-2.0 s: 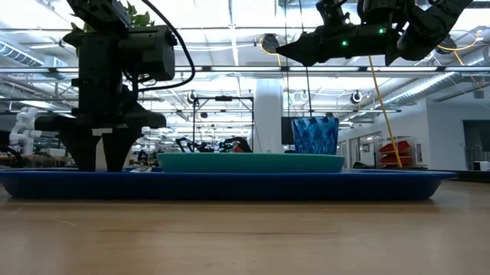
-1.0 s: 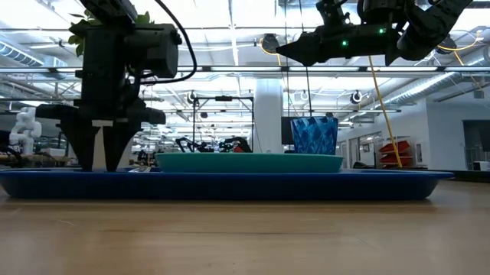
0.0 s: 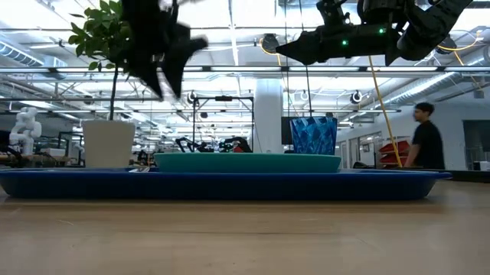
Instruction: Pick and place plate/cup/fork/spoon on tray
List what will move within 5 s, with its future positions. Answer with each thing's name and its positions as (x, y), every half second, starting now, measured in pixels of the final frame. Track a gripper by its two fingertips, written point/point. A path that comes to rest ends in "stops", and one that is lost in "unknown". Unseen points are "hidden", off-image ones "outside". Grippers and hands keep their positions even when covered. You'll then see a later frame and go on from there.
robot's left gripper: (162, 101)/(177, 102) (177, 6)/(193, 11) (152, 19)/(158, 19) (138, 25)/(139, 25) (119, 32)/(119, 32) (116, 29)/(116, 29) (117, 26)/(117, 26) (143, 51)/(143, 51) (151, 87)/(151, 87) (94, 119)/(94, 119) (75, 156)/(75, 156)
robot's right gripper: (281, 48)/(289, 46) (277, 39)/(278, 39) (259, 25)/(259, 25) (226, 56)/(226, 56) (193, 75)/(193, 75) (158, 75)/(158, 75) (171, 91)/(171, 91) (244, 72)/(244, 72) (318, 45)/(318, 45) (360, 39)/(360, 39) (364, 48)/(364, 48)

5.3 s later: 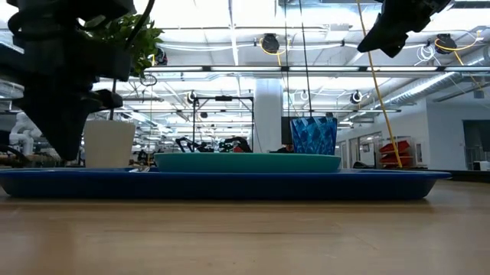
metal utensil with wooden handle: (131, 173) (122, 170) (131, 173) (131, 173) (131, 173) (131, 173) (131, 173) (131, 173) (126, 173) (119, 173) (118, 173)
robot's left gripper: (70, 159)/(70, 159) (56, 174)/(56, 174) (63, 174)/(63, 174) (79, 171)/(78, 171) (67, 172)/(67, 172) (100, 170)/(100, 171) (123, 172)/(123, 172) (122, 177)/(122, 177) (122, 176)/(122, 176) (99, 180)/(99, 180) (103, 169)/(103, 169)

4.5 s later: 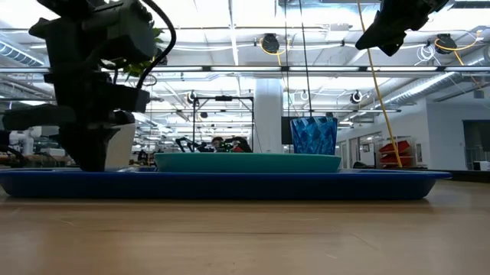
blue plastic tray: (220, 184) (220, 184) (220, 184) (216, 184) (210, 184) stops
metal utensil with wooden handle: (119, 173) (118, 173) (117, 173) (113, 173) (108, 173) stops
robot's left gripper: (99, 180)/(99, 180) (103, 169)/(103, 169) (96, 168)/(96, 168) (80, 173)/(79, 173) (76, 181)/(76, 181) (88, 178)/(88, 178) (95, 178)/(95, 178) (97, 175)/(97, 175) (106, 173)/(106, 173) (117, 173)/(117, 173) (125, 173)/(125, 173)

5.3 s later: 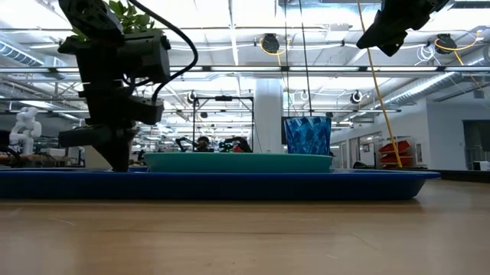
metal utensil with wooden handle: (108, 173) (108, 173) (108, 173) (106, 172) (102, 169) (96, 170) (92, 169) stops
robot's left gripper: (124, 173)/(124, 173) (123, 164)/(122, 165) (114, 167)/(114, 168) (111, 179)/(111, 179) (122, 178)/(121, 179) (120, 179)/(120, 179) (118, 179)/(118, 179) (118, 179)/(118, 179) (118, 179)/(118, 179) (118, 179)/(118, 179) (120, 178)/(114, 181)

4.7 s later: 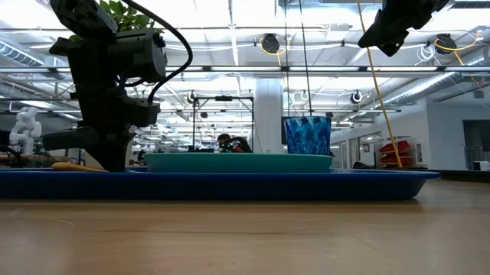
metal utensil with wooden handle: (90, 169) (89, 169) (114, 173) stops
robot's left gripper: (117, 180)/(117, 180) (121, 177)/(115, 181) (122, 173)/(116, 177) (124, 170)/(118, 174) (130, 166)/(125, 170) (133, 163)/(129, 168) (133, 162)/(129, 166) (149, 128)/(145, 132) (164, 29)/(164, 28) (145, 21)/(144, 21) (129, 34)/(129, 34)
robot's right gripper: (364, 42)/(364, 42) (364, 42)/(364, 42) (364, 42)/(364, 42) (364, 42)/(364, 42) (364, 42)/(364, 42) (364, 42)/(364, 42) (364, 42)/(364, 42) (364, 42)/(364, 42) (362, 37)/(362, 37) (372, 14)/(372, 14) (380, 31)/(380, 31)

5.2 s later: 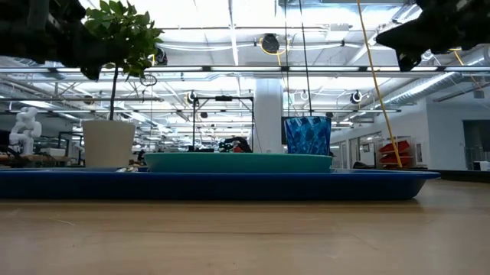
robot's left gripper: (130, 52)/(130, 52) (133, 76)/(133, 76) (130, 104)/(130, 104) (121, 99)/(121, 99) (127, 83)/(127, 83) (123, 75)/(123, 75) (118, 74)/(118, 73) stops
robot's right gripper: (379, 35)/(379, 35) (382, 56)/(382, 56) (389, 71)/(389, 71) (391, 75)/(391, 75) (386, 71)/(386, 71) stops

